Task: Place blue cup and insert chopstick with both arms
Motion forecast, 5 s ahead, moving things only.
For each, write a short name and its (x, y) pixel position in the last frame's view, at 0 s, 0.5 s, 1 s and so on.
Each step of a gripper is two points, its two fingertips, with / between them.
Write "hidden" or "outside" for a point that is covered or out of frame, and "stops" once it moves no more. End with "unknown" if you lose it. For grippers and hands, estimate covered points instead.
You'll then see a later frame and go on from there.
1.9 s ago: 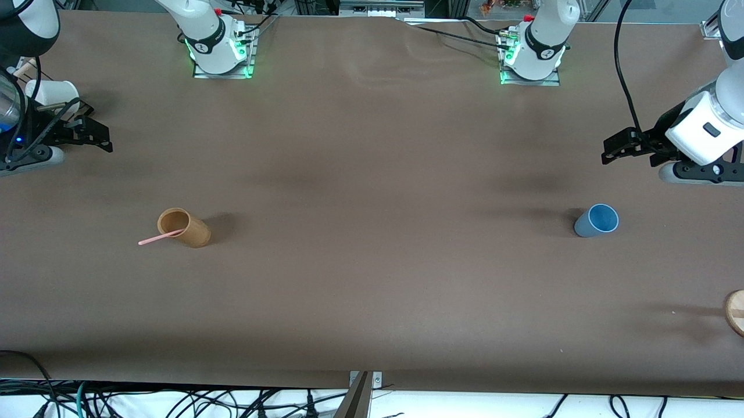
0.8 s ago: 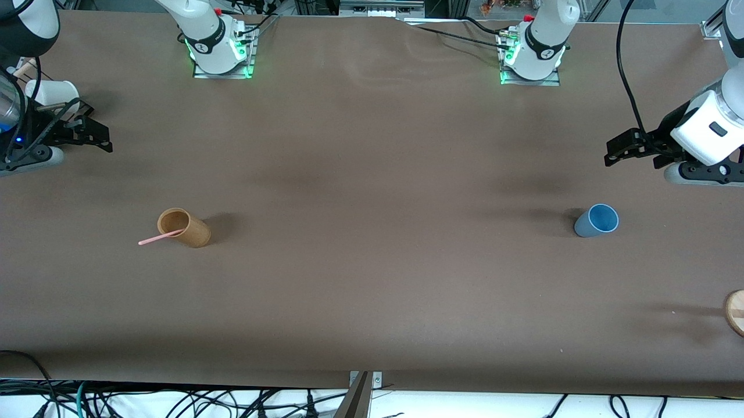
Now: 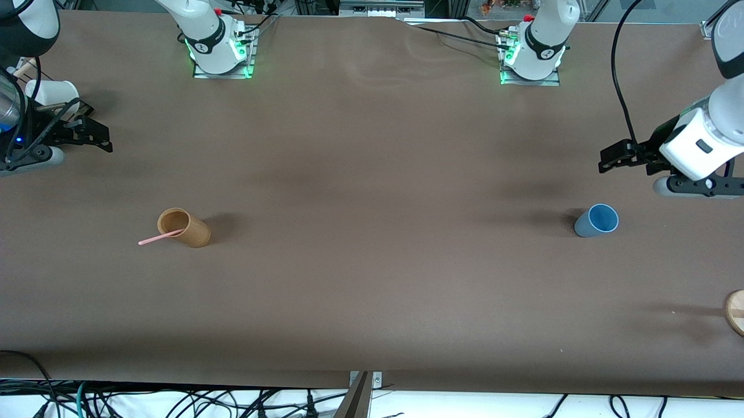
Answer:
blue cup: (596, 221) (596, 221) (596, 221) (596, 221) (596, 221) (596, 221) (596, 221) (591, 222) (585, 224) (548, 225) (446, 218)
robot's left gripper: (601, 168)/(646, 170) (613, 183)/(660, 183) (631, 215)/(675, 221) (629, 224)/(665, 232) (611, 222)/(644, 229) (604, 220)/(636, 228) (601, 220)/(632, 227) (608, 223)/(619, 225) (613, 226)/(615, 226) (566, 230)/(568, 231) (459, 217)/(461, 217)

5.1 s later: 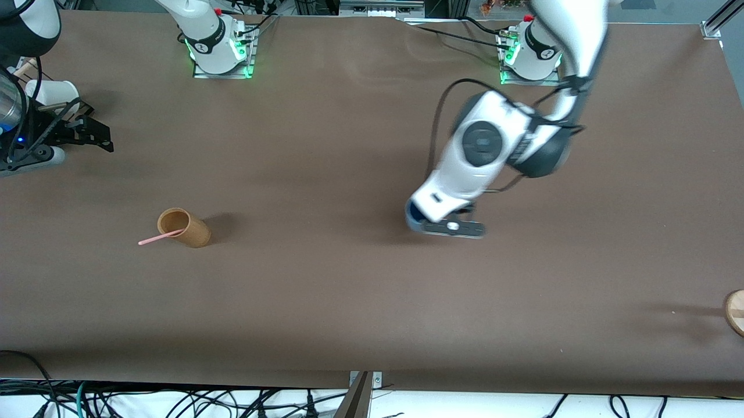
blue cup: (422, 216) hidden hidden hidden (362, 216) stops
robot's left gripper: (438, 214)/(440, 214) (382, 211)/(384, 211) (371, 212)/(373, 212) (363, 216)/(378, 215) (362, 214)/(399, 209) (447, 223)/(489, 216) (536, 213)/(579, 211) (606, 196)/(649, 198) (634, 170)/(679, 172) (621, 156)/(665, 159) (622, 158)/(666, 161)
robot's right gripper: (66, 157)/(110, 148) (71, 158)/(115, 148) (90, 166)/(131, 155) (101, 182)/(140, 173) (97, 180)/(136, 174) (94, 180)/(133, 175) (94, 181)/(132, 179) (97, 182)/(134, 180) (106, 193)/(141, 193) (136, 231)/(166, 231) (146, 230)/(172, 231)

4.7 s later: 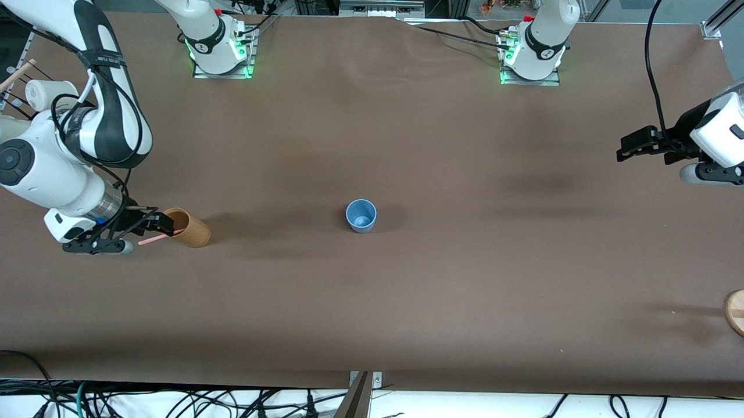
pink chopstick: (167, 236) (167, 236) (167, 236) (163, 235) (158, 233) (156, 228) (210, 209) (298, 193) (342, 193) (349, 204) (348, 213)
robot's right gripper: (143, 232)/(170, 232) (152, 231)/(171, 232) (156, 232)/(170, 233) (160, 233)/(165, 233) (159, 236)/(162, 236) (143, 226)/(146, 226) (197, 211)/(200, 211) (307, 186)/(310, 187) (344, 191)/(346, 192) (345, 200)/(348, 201) (333, 202)/(354, 208)

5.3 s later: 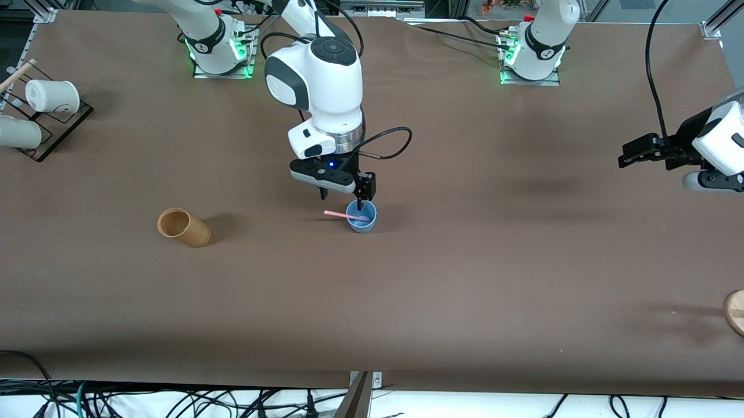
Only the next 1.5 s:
robot's right gripper: (325, 198)/(358, 208) (282, 189)/(322, 198) (203, 202)/(247, 202) (139, 197)/(184, 189)

